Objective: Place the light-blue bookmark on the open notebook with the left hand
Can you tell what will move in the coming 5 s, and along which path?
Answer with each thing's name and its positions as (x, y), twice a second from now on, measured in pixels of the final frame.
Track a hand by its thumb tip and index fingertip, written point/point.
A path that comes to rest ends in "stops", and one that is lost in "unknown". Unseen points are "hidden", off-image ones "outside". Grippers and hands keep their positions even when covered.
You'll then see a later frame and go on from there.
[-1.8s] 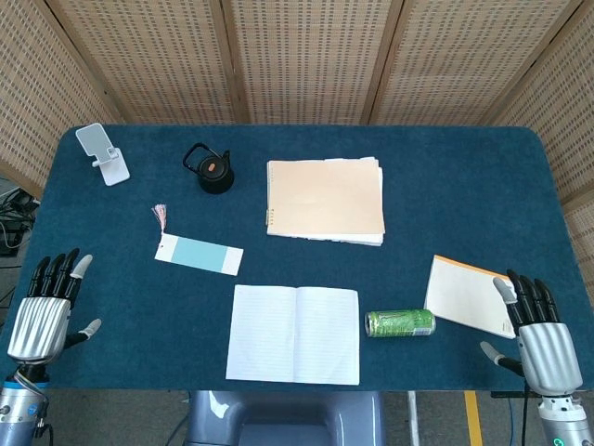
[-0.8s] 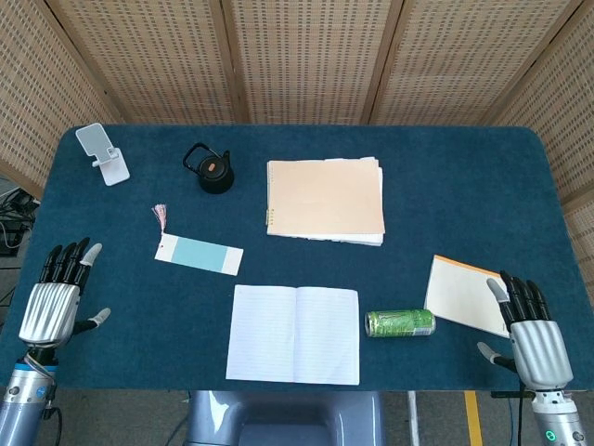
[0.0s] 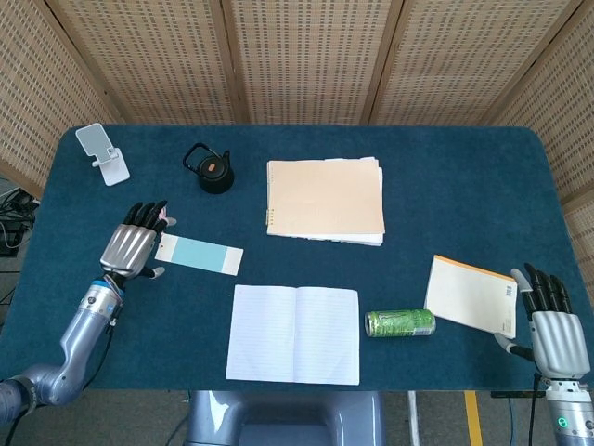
light-blue bookmark with pink tassel: (199, 255) (199, 255) (199, 255) (199, 255) (198, 256) (199, 257) (215, 257) (239, 257) (257, 280) (265, 303) (267, 318)
left robot hand: (163, 269)/(175, 221) (184, 270)/(198, 229) (192, 272)/(206, 234) (195, 272)/(209, 238) (196, 273)/(209, 240) (197, 273)/(210, 241) (212, 272)/(228, 243) (237, 272)/(256, 246) (253, 286)/(278, 276) (259, 309)/(283, 302) (259, 325)/(285, 322)
right robot hand: (495, 334)/(513, 269) (503, 332)/(523, 268) (505, 330)/(525, 268) (506, 330)/(526, 268) (506, 330)/(526, 268) (506, 330)/(526, 268) (507, 330)/(528, 267) (509, 329)/(532, 266) (510, 328)/(536, 265) (512, 328)/(537, 264) (514, 326)/(540, 263)

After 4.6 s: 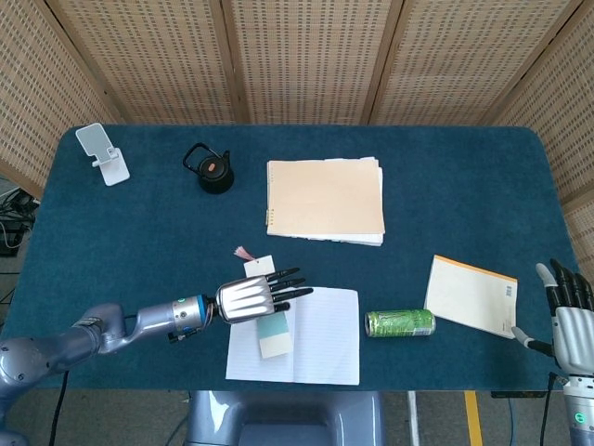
light-blue bookmark with pink tassel: (267, 307) (267, 321) (273, 328) (274, 333) (274, 333) (274, 333) (274, 333) (275, 333) stops
left robot hand: (261, 313)/(285, 307) (259, 328)/(285, 326) (263, 334)/(291, 333) (262, 338)/(298, 334) (244, 332)/(296, 317) (233, 327)/(281, 314) (229, 324)/(269, 311) (232, 323)/(269, 309) (238, 322)/(275, 309) stops

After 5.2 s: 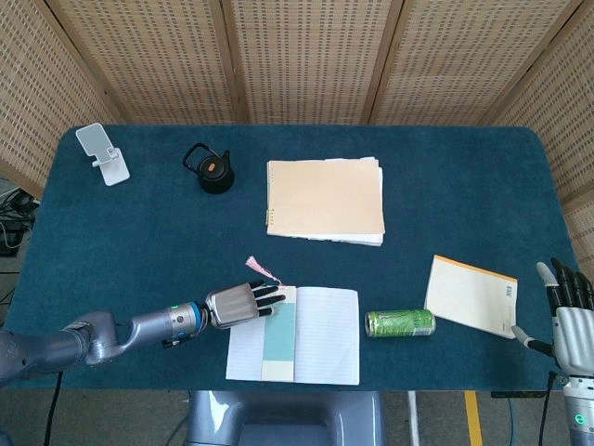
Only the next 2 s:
left robot hand: (239, 323)/(277, 311) (240, 323)/(278, 311) (240, 323)/(279, 310) (232, 296)/(274, 268) (151, 296)/(157, 246)
right robot hand: (512, 327)/(538, 263) (512, 327)/(538, 263) (512, 327)/(538, 263) (510, 327)/(536, 263) (497, 332)/(518, 266)

